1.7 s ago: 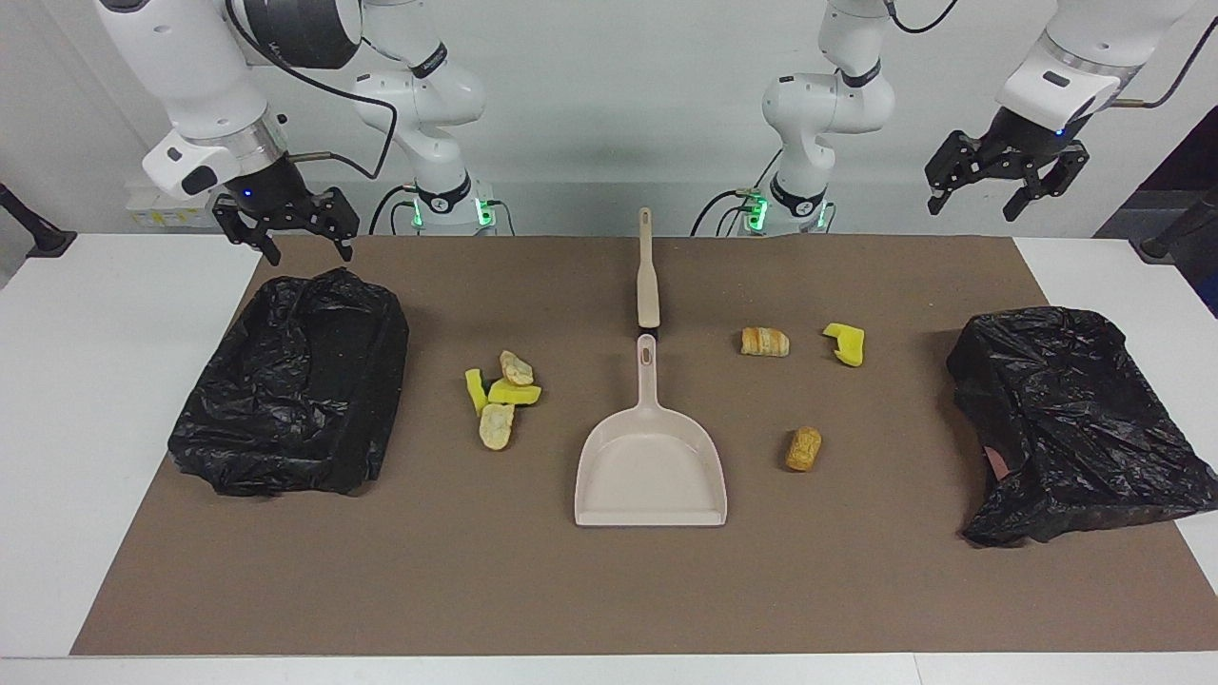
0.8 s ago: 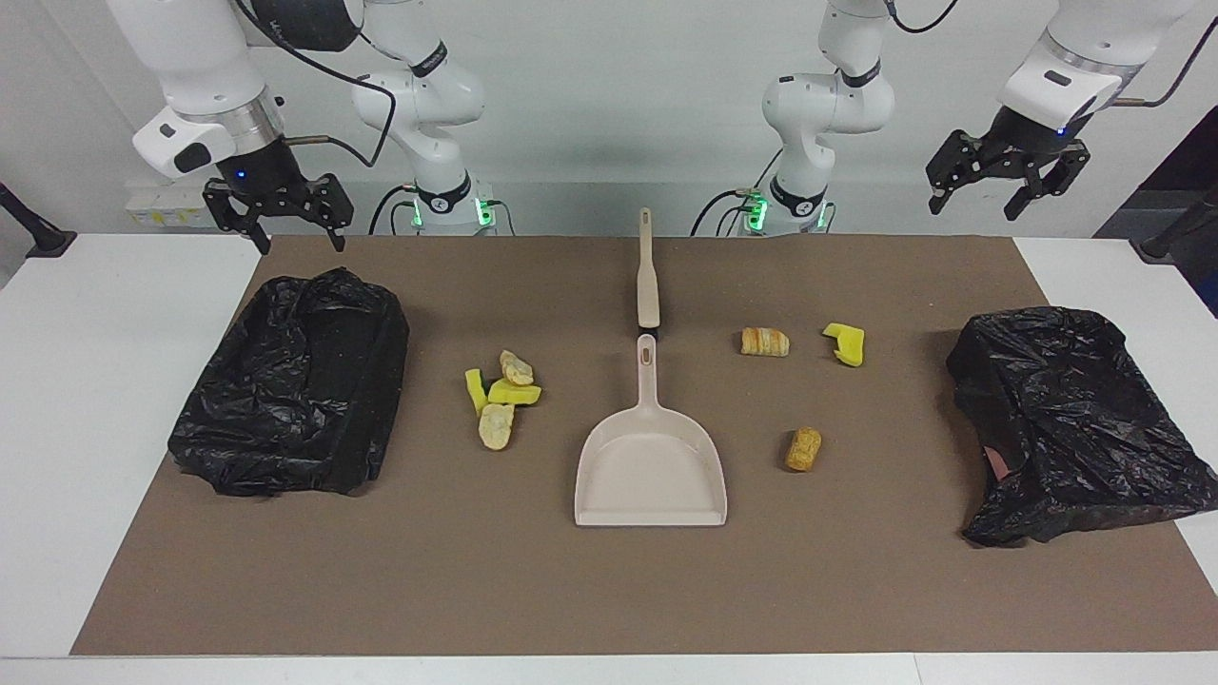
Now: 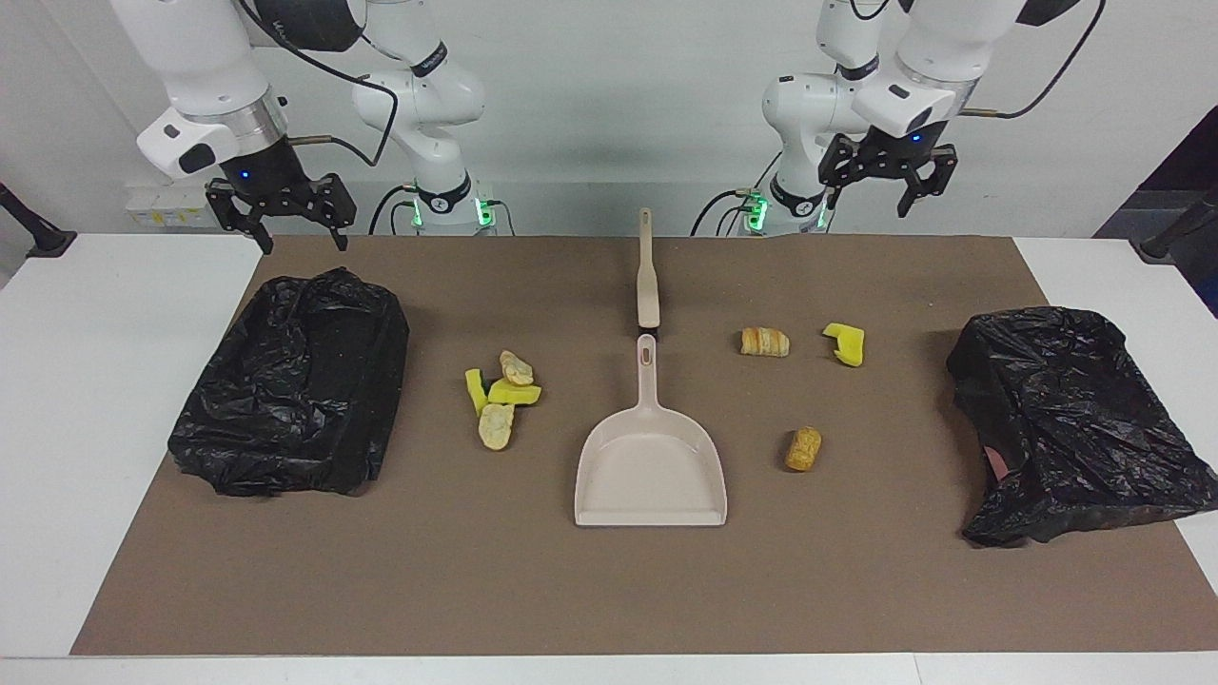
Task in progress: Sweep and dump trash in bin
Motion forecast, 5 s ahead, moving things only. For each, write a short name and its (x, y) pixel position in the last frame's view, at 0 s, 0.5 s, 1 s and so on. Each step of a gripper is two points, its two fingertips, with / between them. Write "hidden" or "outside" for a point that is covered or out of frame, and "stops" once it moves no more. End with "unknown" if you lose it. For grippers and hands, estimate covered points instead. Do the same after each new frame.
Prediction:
beige hand brush: (647, 278) (647, 278) (647, 278) (647, 278) (647, 279) (666, 295) (745, 351) (822, 436) (838, 480) (833, 463) (822, 416)
golden bread roll: (803, 449) (803, 449) (803, 449) (803, 449) (803, 449) (803, 449) (803, 449) (803, 449) (803, 449) (801, 440) (797, 401)
robot's left gripper: (836, 205)/(902, 212) (715, 232)/(771, 238) (652, 238)/(701, 243) (629, 240)/(672, 244) (638, 246)/(661, 248) (651, 251)/(664, 252) (752, 302)/(766, 305) (845, 379)/(861, 386) (882, 437)/(896, 447) (886, 441)/(896, 453) (877, 398)/(884, 410)
robot's right gripper: (271, 249)/(341, 246) (274, 248)/(343, 246) (276, 247)/(344, 245) (277, 246)/(345, 243) (277, 246)/(345, 243) (281, 246)/(349, 242) (346, 252)/(413, 248) (509, 304)/(568, 307) (600, 362)/(656, 364) (615, 372)/(668, 372) (619, 376)/(665, 375)

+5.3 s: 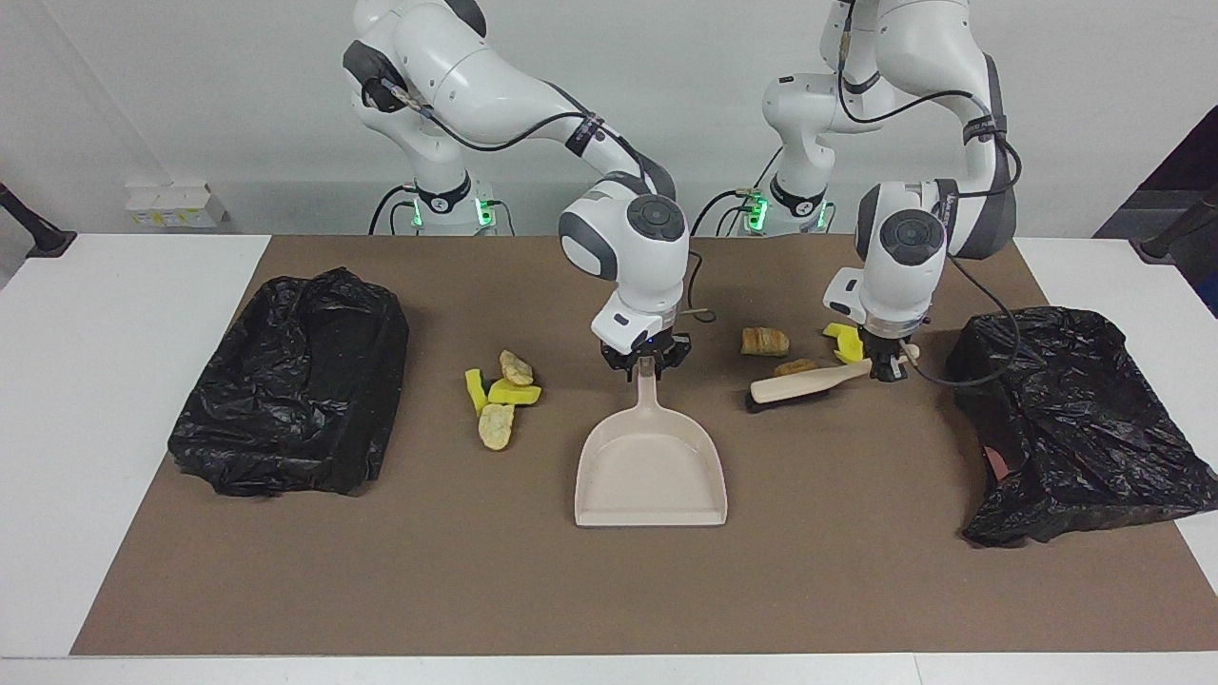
beige dustpan: (649, 457) (648, 441) (660, 379) (656, 339) (666, 335) (671, 335) (672, 335) (668, 337) (659, 338) (544, 336) (429, 333)
beige hand brush: (820, 379) (842, 347) (892, 345) (903, 322) (865, 321) (808, 328) (736, 320) (715, 314) (723, 312) (690, 285) (658, 259)
striped croissant piece: (765, 341) (765, 341) (765, 341) (765, 341) (765, 341) (745, 338) (699, 319) (677, 311) (669, 312) (563, 307) (456, 303)
yellow-green sponge piece: (845, 342) (845, 342) (845, 342) (845, 342) (837, 346) (786, 353) (708, 343) (671, 337) (661, 337) (545, 335) (430, 333)
golden bread roll: (795, 369) (795, 363) (795, 363) (795, 363) (795, 363) (759, 369) (701, 370) (674, 370) (664, 371) (538, 375) (413, 378)
robot's left gripper: (870, 358)/(876, 370) (880, 313)/(891, 323) (902, 291)/(917, 294) (880, 271)/(894, 268) (844, 274)/(857, 272) (800, 285)/(813, 283) (727, 280)/(740, 280) (702, 267)/(715, 268) (734, 260)/(747, 260) (710, 250)/(723, 250) (645, 220)/(657, 219)
robot's right gripper: (631, 379)/(653, 378) (619, 367)/(636, 364) (584, 309)/(597, 299) (576, 303)/(581, 290) (591, 307)/(595, 294) (602, 311)/(606, 299) (602, 311)/(605, 299) (598, 314)/(603, 301) (594, 317)/(599, 304) (503, 310)/(512, 297) (329, 293)/(341, 278)

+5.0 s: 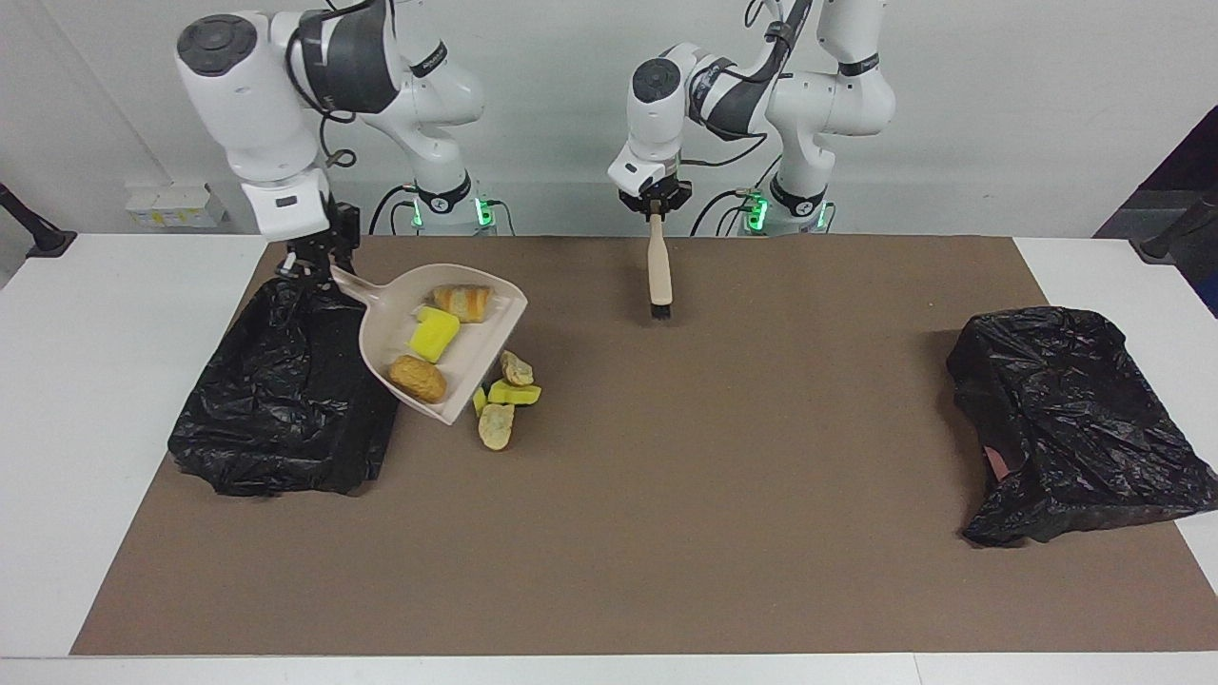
beige dustpan: (434, 333) (323, 325) (275, 322) (271, 311) (261, 291) (251, 277) (248, 262) (337, 272) (446, 298) (544, 356) (640, 423)
striped croissant piece: (461, 303) (359, 301) (326, 305) (337, 309) (341, 310) (340, 313) (333, 317) hidden (331, 318) stops
yellow-green sponge piece: (434, 333) (331, 326) (298, 327) (310, 326) (314, 320) (319, 321) (329, 337) stops
golden bread roll: (417, 379) (321, 369) (289, 366) (309, 367) (326, 366) (331, 367) (323, 372) stops
robot's left gripper: (647, 221)/(659, 221) (633, 219)/(645, 218) (634, 220)/(646, 219) (629, 221)/(653, 219) (629, 232)/(673, 234) (719, 279)/(772, 280) (829, 281)/(893, 287) (902, 221)/(973, 227) (914, 211)/(986, 219) stops
robot's right gripper: (336, 293)/(348, 278) (196, 284)/(208, 269) (156, 291)/(164, 275) (176, 293)/(179, 276) (165, 269)/(168, 252) (150, 239)/(155, 222) (134, 214)/(140, 196) (266, 220)/(278, 207) (422, 227)/(440, 220) (566, 288)/(584, 288) (641, 351)/(659, 351)

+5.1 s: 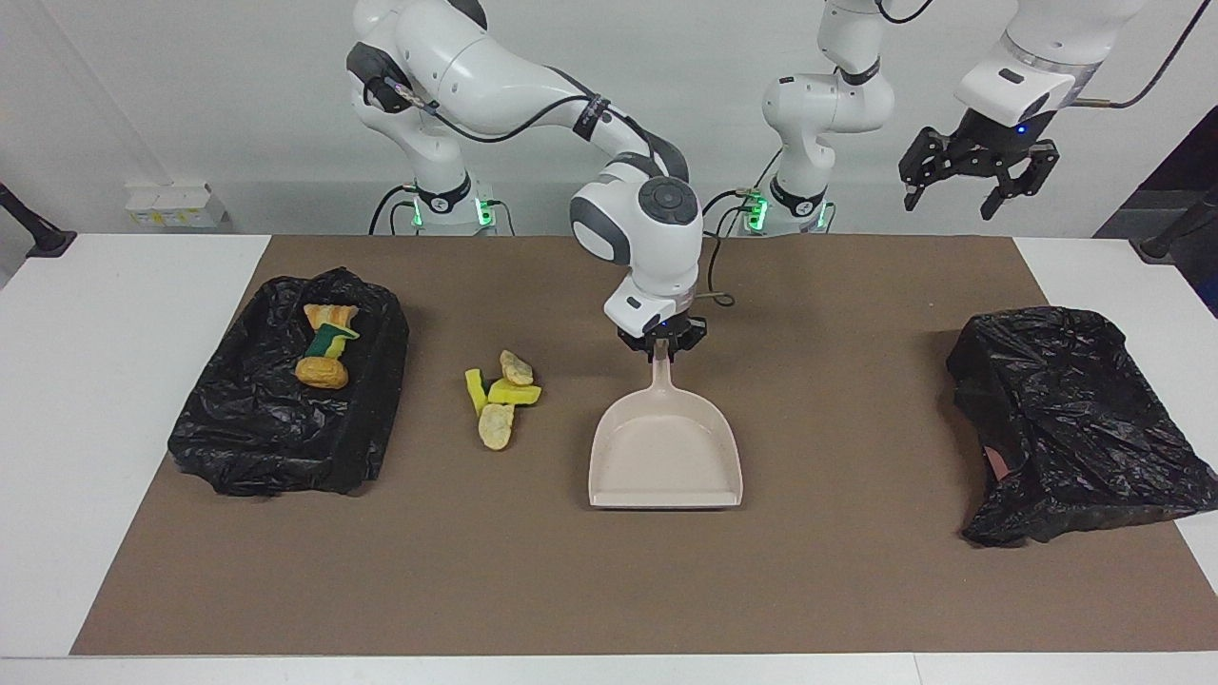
beige hand brush: hidden hidden hidden (647, 251) (647, 251) (647, 251) (648, 252) (650, 255) (629, 255) (563, 259) (531, 289)
robot's left gripper: (913, 206)/(984, 213) (918, 206)/(989, 213) (921, 207)/(992, 213) (922, 207)/(994, 213) (917, 207)/(989, 214) (814, 260)/(882, 270) (701, 325)/(759, 331) (648, 363)/(700, 367) (648, 366)/(693, 369) (677, 381)/(694, 382) (728, 369)/(742, 377)
robot's right gripper: (651, 360)/(668, 360) (659, 367)/(680, 367) (648, 351)/(693, 349) (633, 260)/(686, 257) (618, 214)/(664, 207) (621, 226)/(663, 218) (623, 227)/(662, 219) (634, 227)/(646, 225) (614, 219)/(626, 217) (546, 224)/(559, 223) (471, 289)/(485, 289)

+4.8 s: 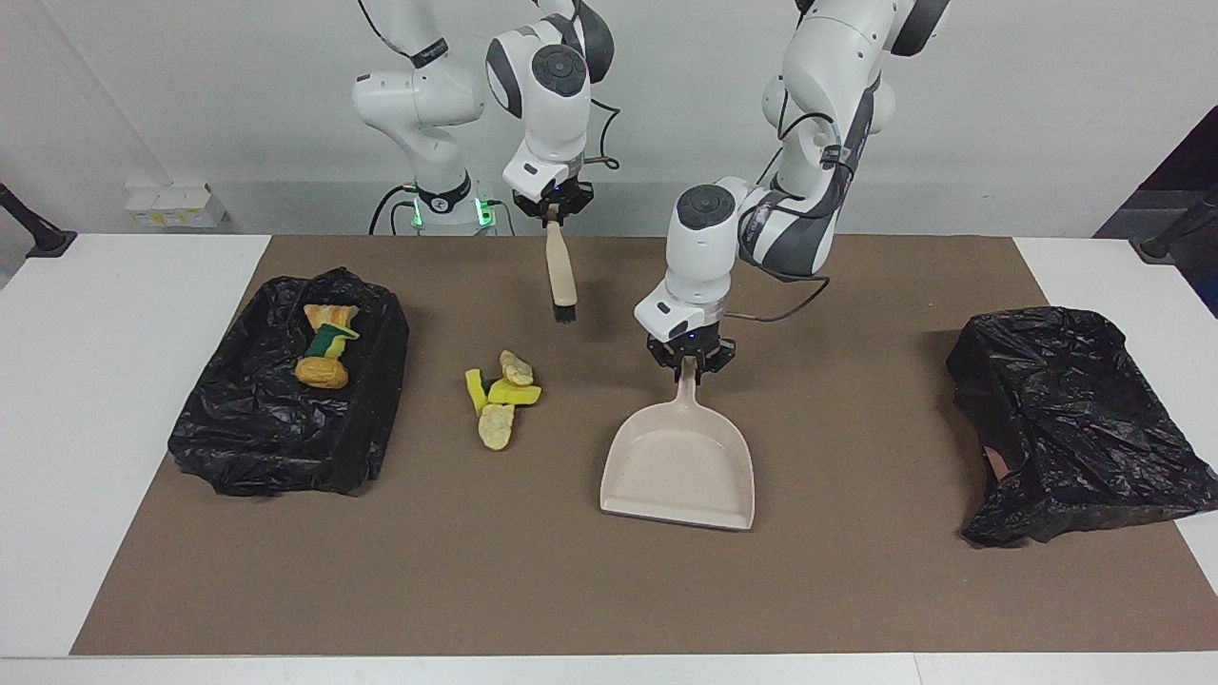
beige dustpan: (679, 455) (685, 443) (680, 419) (650, 388) (651, 379) (654, 380) (674, 385) (738, 373) (866, 353) (1015, 341) (1106, 343)
beige hand brush: (560, 263) (499, 319) (441, 376) (478, 378) (566, 352) (613, 343) (592, 323) (600, 297) (628, 284) stops
small pale bread piece: (516, 367) (516, 367) (516, 367) (522, 362) (595, 337) (646, 342) (676, 353) (740, 341) (865, 319) (1004, 307) (1089, 306)
thin yellow-green sponge piece: (476, 390) (476, 390) (476, 390) (500, 384) (590, 364) (638, 364) (659, 374) (721, 361) (849, 341) (995, 332) (1084, 335)
yellow sponge chunk: (514, 394) (514, 394) (514, 394) (530, 387) (621, 377) (663, 381) (686, 392) (751, 382) (883, 361) (1039, 345) (1136, 342)
pale bread piece: (497, 424) (497, 424) (497, 424) (511, 424) (593, 409) (629, 413) (649, 410) (712, 396) (849, 376) (1015, 364) (1113, 366)
robot's left gripper: (699, 375)/(715, 380) (740, 369)/(752, 381) (745, 368)/(752, 382) (715, 356)/(719, 369) (719, 352)/(723, 365) (726, 353)/(730, 366) (741, 361)/(746, 375) (801, 360)/(806, 375) (952, 329)/(960, 343) (1100, 297)/(1117, 309) (1205, 286)/outside
robot's right gripper: (514, 253)/(528, 253) (432, 321)/(447, 320) (432, 338)/(446, 337) (475, 337)/(488, 336) (558, 318)/(571, 316) (611, 302)/(624, 300) (565, 278)/(579, 274) (571, 262)/(585, 260) (628, 241)/(640, 241) (624, 251)/(636, 251) (619, 254)/(639, 253)

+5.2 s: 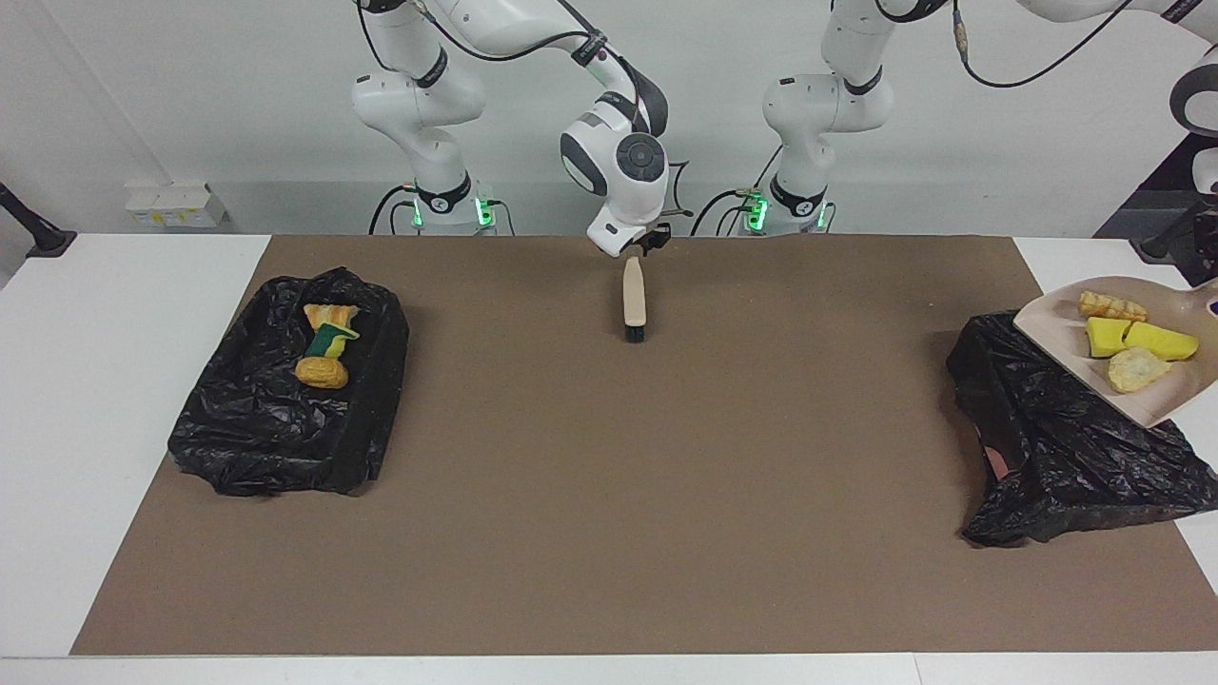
beige dustpan: (1129, 346) (1157, 352) (1174, 335) (1176, 326) (1104, 352) (984, 383) (837, 421) (704, 450) (652, 453) (637, 456) (634, 455)
small pale bread piece: (1111, 306) (1091, 327) (1038, 342) (1037, 342) (1037, 342) hidden (1037, 342) stops
thin yellow-green sponge piece: (1106, 337) (1087, 361) (1033, 373) (1032, 373) (1032, 373) hidden (1032, 373) stops
yellow sponge chunk: (1161, 342) (1159, 356) (1120, 361) (1100, 374) (1094, 379) hidden (1094, 379) stops
pale bread piece: (1136, 369) (1093, 399) (1036, 405) (1035, 405) (1035, 405) hidden (1035, 405) stops
robot's left gripper: outside outside outside outside (1193, 270)/(1213, 285) (1001, 310)/(1022, 321) (822, 338)/(842, 344) (695, 373)/(713, 375) (642, 376)/(659, 377) (632, 379)/(650, 381) (644, 382)/(697, 383)
robot's right gripper: (613, 259)/(647, 257) (553, 313)/(605, 312) (407, 341)/(469, 337) (291, 272)/(359, 271) (284, 248)/(352, 247) (259, 225)/(329, 224) stops

